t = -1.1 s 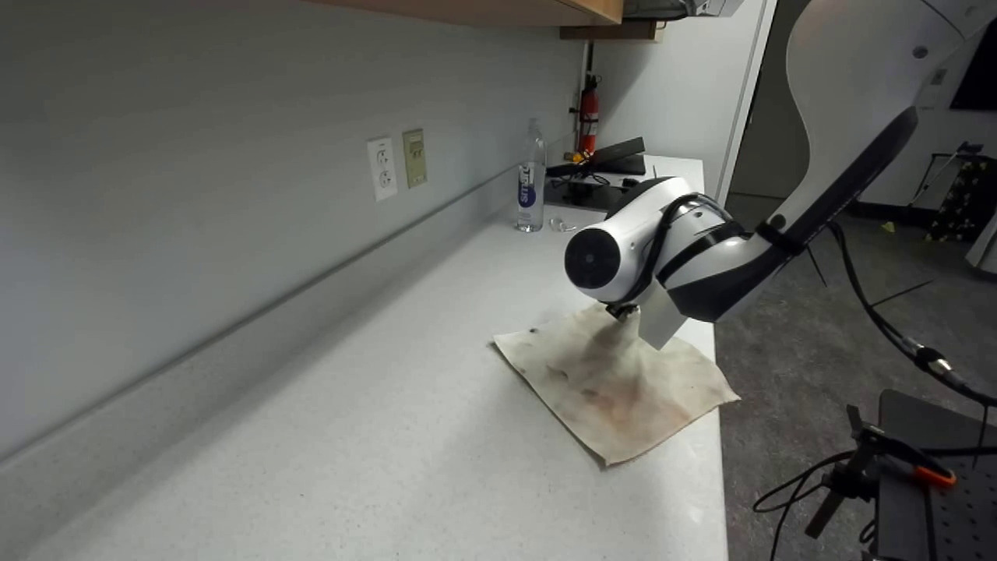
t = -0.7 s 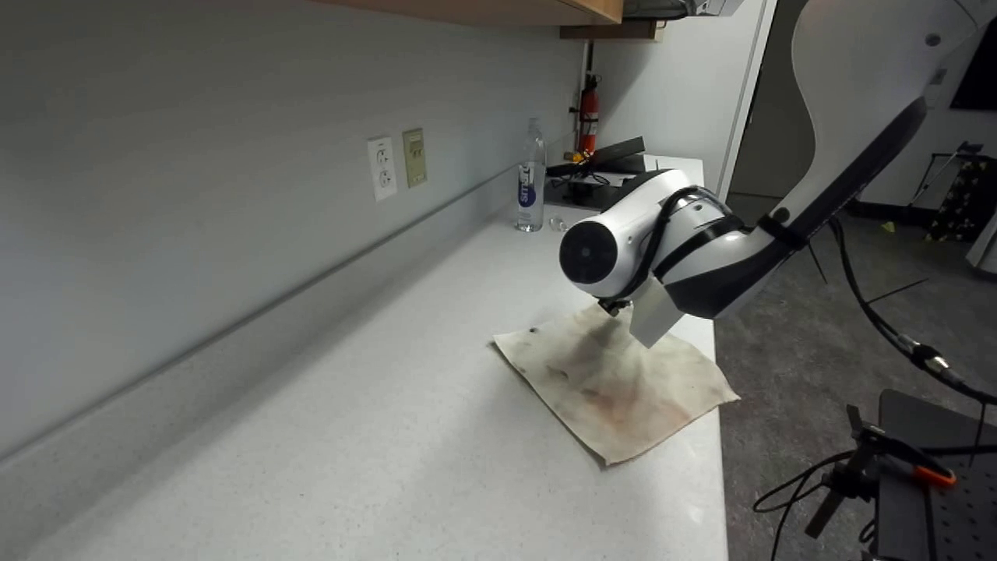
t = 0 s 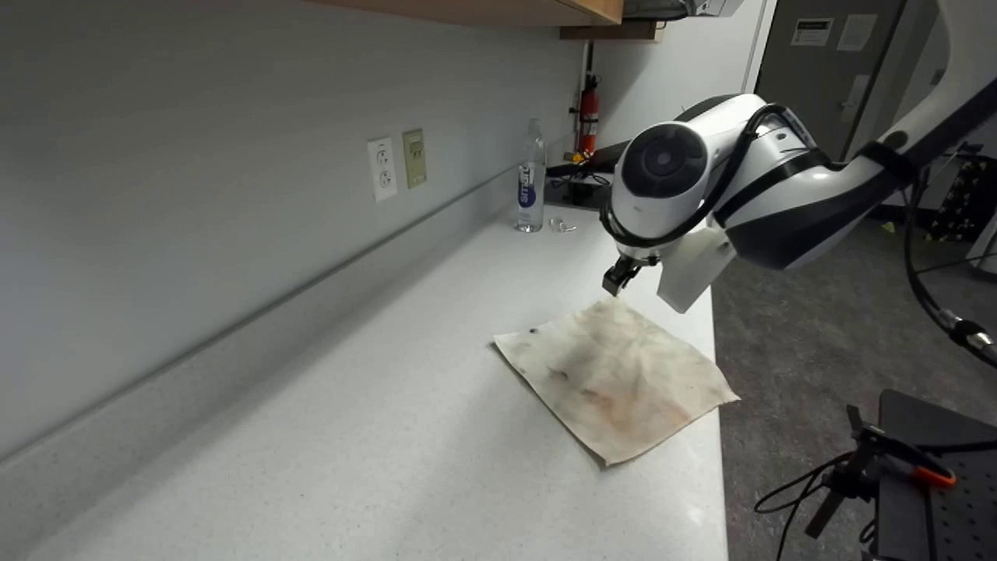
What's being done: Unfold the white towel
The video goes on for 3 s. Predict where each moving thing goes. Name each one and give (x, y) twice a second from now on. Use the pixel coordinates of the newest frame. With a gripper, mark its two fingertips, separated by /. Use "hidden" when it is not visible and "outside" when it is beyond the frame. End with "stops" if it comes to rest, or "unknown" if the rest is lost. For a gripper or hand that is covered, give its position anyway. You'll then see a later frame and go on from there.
gripper: (653, 243)/(620, 281) (645, 240)/(613, 275) (657, 250)/(629, 285) (690, 249)/(663, 283) (703, 249)/(676, 283) stops

